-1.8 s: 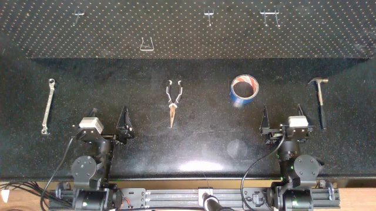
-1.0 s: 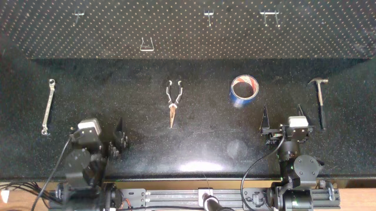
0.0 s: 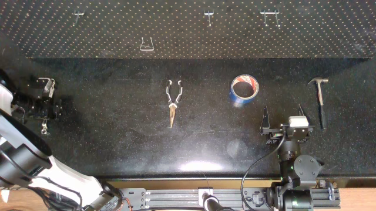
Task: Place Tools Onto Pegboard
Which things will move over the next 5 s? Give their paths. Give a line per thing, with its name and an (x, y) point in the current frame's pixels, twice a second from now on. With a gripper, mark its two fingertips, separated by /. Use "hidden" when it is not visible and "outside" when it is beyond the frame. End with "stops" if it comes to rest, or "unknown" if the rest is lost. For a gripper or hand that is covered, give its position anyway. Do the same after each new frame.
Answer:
silver wrench: (48, 107) (48, 107) (48, 102) (72, 72) (81, 56) (84, 48) (86, 42) (88, 35) stops
left gripper: (40, 105)/(62, 105) (43, 106)/(60, 106) (45, 104)/(52, 104) (71, 77)/(76, 76) (81, 63)/(86, 62) (95, 63)/(104, 61) (126, 75)/(143, 74) (158, 88)/(181, 87) (164, 91)/(189, 90) (165, 91)/(187, 90) (167, 91)/(182, 90)

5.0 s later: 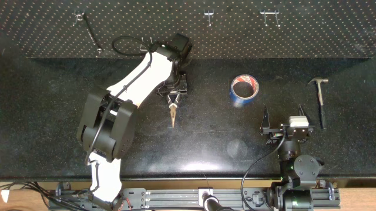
needle-nose pliers: (174, 102) (155, 61) (139, 31) (139, 44) (140, 42) (142, 40) (144, 40) (147, 40) stops
left gripper: (167, 91)/(182, 90) (146, 49)/(162, 47) (129, 18)/(147, 16) (129, 32)/(147, 30) (130, 30)/(149, 28) (128, 34)/(148, 32) (113, 60)/(138, 58) (99, 86)/(129, 85) (89, 106)/(122, 106) (95, 105)/(128, 107) (95, 105)/(128, 107)
right gripper: (266, 105)/(300, 104) (266, 105)/(300, 104) (266, 105)/(300, 104) (266, 105)/(300, 104) (266, 105)/(300, 104) (266, 105)/(300, 104) (266, 105)/(300, 104) (266, 105)/(300, 104) (266, 105)/(300, 104) (258, 100)/(289, 99) (226, 82)/(245, 81)

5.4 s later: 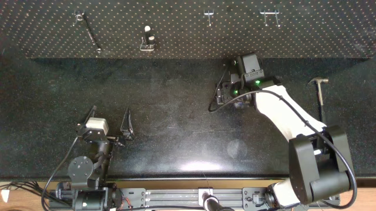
blue tape roll: (244, 90) (226, 57) (207, 25) (206, 21) (208, 25) stops
claw hammer: (320, 101) (320, 101) (320, 101) (320, 101) (320, 101) (320, 101) (320, 101) (321, 101) (311, 93) (297, 73) (283, 51)
right gripper: (226, 91)/(242, 91) (210, 57)/(221, 57) (195, 22)/(201, 23) (190, 22)/(203, 21) (237, 62)/(260, 60) (312, 107)/(333, 107) (313, 109)/(332, 108) (317, 107)/(326, 106) (308, 102)/(315, 102) (297, 94)/(311, 95) (287, 86)/(310, 87)

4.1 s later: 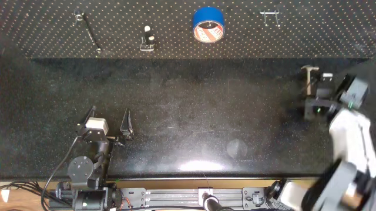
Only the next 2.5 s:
claw hammer: (309, 91) (294, 69) (280, 47) (268, 29) stops
right gripper: (305, 101)/(312, 101) (295, 93)/(311, 93) (285, 85)/(310, 85) (275, 85)/(308, 87) (268, 111)/(303, 115) (269, 105)/(303, 105)

